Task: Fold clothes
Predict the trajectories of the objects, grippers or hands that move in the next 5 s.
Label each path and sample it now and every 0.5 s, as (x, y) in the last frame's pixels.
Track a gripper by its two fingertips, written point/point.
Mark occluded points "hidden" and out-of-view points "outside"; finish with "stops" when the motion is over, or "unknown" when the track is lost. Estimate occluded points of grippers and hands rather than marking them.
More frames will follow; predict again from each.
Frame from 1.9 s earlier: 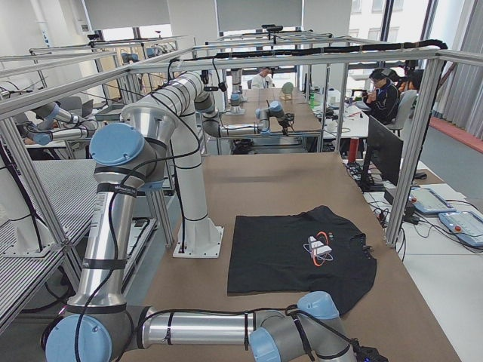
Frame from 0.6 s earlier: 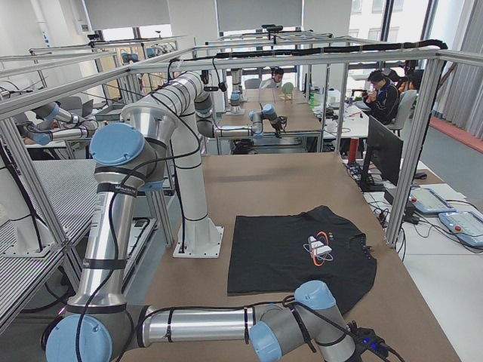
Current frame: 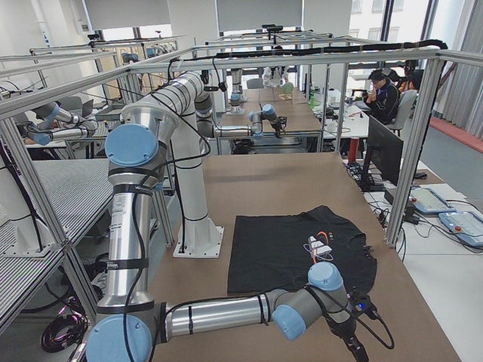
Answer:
left gripper: (367, 360)/(362, 360) (362, 347)/(357, 347) (356, 333)/(352, 333) (351, 319)/(347, 319) (350, 315)/(346, 315) (348, 311)/(346, 312) (344, 291)/(341, 292) (339, 270)/(336, 271) (337, 265)/(335, 266) (335, 261)/(333, 262) (331, 265)/(326, 267)

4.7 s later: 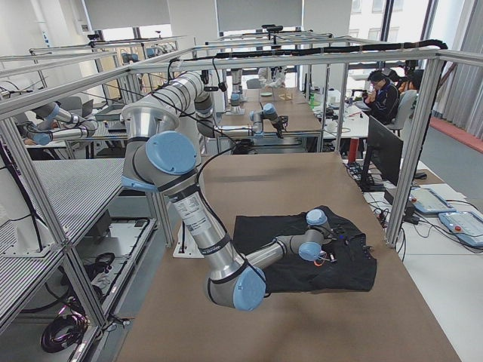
left gripper: (337, 261)/(332, 262) (326, 269)/(322, 270) (315, 277)/(311, 278) (309, 280)/(305, 281) (303, 283)/(300, 284) (297, 285)/(294, 287) (298, 286)/(295, 288) (298, 287)/(295, 289) (298, 288)/(295, 290) stops
right gripper: (279, 138)/(282, 137) (280, 139)/(283, 139) (281, 141)/(284, 140) (290, 150)/(293, 149) (300, 160)/(302, 159) (310, 170)/(312, 169) (315, 180)/(318, 180) (320, 191)/(323, 190) (321, 196)/(324, 195) (321, 201)/(324, 200) (321, 206)/(324, 205)

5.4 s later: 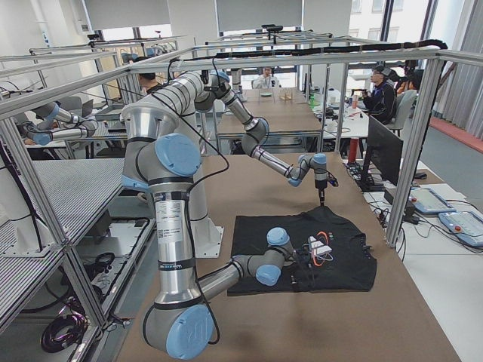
left gripper: (297, 290)/(294, 292) (297, 290)/(294, 292) (297, 291)/(294, 292) (297, 291)/(294, 292) (298, 292)/(295, 293) (299, 293)/(296, 294) (300, 293)/(296, 295) (300, 292)/(296, 294) (296, 284)/(293, 286) (292, 277)/(288, 279) (260, 285)/(257, 288)
right gripper: (321, 206)/(323, 206) (321, 203)/(323, 203) (321, 204)/(323, 204) (320, 208)/(322, 208) (321, 213)/(323, 213) (323, 218)/(326, 218) (327, 221)/(329, 221) (327, 222)/(331, 220) (310, 218)/(314, 217) (293, 215)/(296, 214) (279, 210)/(282, 208)

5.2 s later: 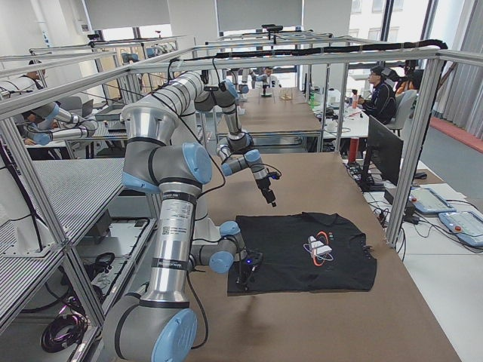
left gripper: (248, 289)/(244, 291) (234, 293)/(231, 295) (231, 293)/(228, 294) (228, 292)/(225, 293) (229, 291)/(226, 292) (229, 290)/(227, 291) (227, 288)/(225, 288) (223, 285)/(221, 286) stops
right gripper: (273, 207)/(276, 206) (271, 207)/(274, 207) (271, 206)/(274, 205) (270, 205)/(273, 204) (270, 205)/(273, 204) (270, 204)/(273, 204) (262, 207)/(265, 206) (252, 211)/(255, 209) (243, 214)/(246, 212) (236, 216)/(239, 215) (235, 216)/(237, 216)

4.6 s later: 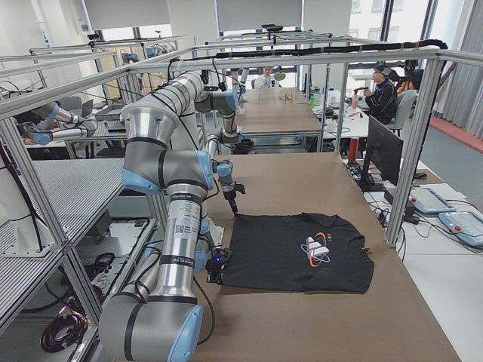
black printed t-shirt: (298, 253) (298, 253) (298, 253) (298, 253) (301, 253) (307, 253) (313, 253) (318, 253) (323, 253) (325, 252) (327, 252)
left gripper: (221, 284)/(220, 284) (221, 284)/(220, 284) (221, 283)/(220, 283) (221, 281)/(220, 282) (230, 277)/(229, 278) (250, 270)/(248, 271) (270, 264)/(268, 264) (295, 262)/(292, 263) (319, 264)/(317, 264) (332, 266)/(330, 267) (345, 269)/(343, 269)
right gripper: (235, 216)/(238, 216) (235, 216)/(237, 216) (234, 214)/(237, 214) (234, 212)/(236, 212) (240, 209)/(242, 209) (254, 204)/(256, 203) (267, 199)/(269, 198) (281, 193)/(283, 192) (294, 189)/(296, 188) (304, 192)/(307, 191) (315, 195)/(317, 194)

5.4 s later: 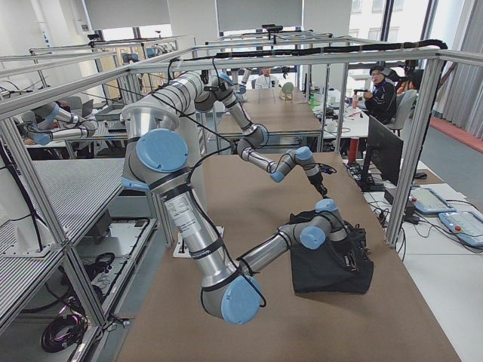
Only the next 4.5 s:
black printed t-shirt: (329, 252) (331, 251) (333, 251) (332, 252) (332, 252) (332, 252) (332, 252) (331, 252) (325, 253) (319, 254)
left gripper: (357, 271)/(355, 271) (361, 271)/(359, 271) (364, 272)/(362, 273) (360, 280)/(355, 281) (339, 284)/(335, 285) (318, 288)/(314, 290) (303, 291)/(300, 293) (299, 290)/(296, 291) (287, 282)/(284, 283) (275, 274)/(272, 275)
right gripper: (325, 198)/(327, 197) (329, 199)/(332, 198) (333, 200)/(336, 200) (333, 204)/(337, 203) (334, 205)/(338, 203) stops

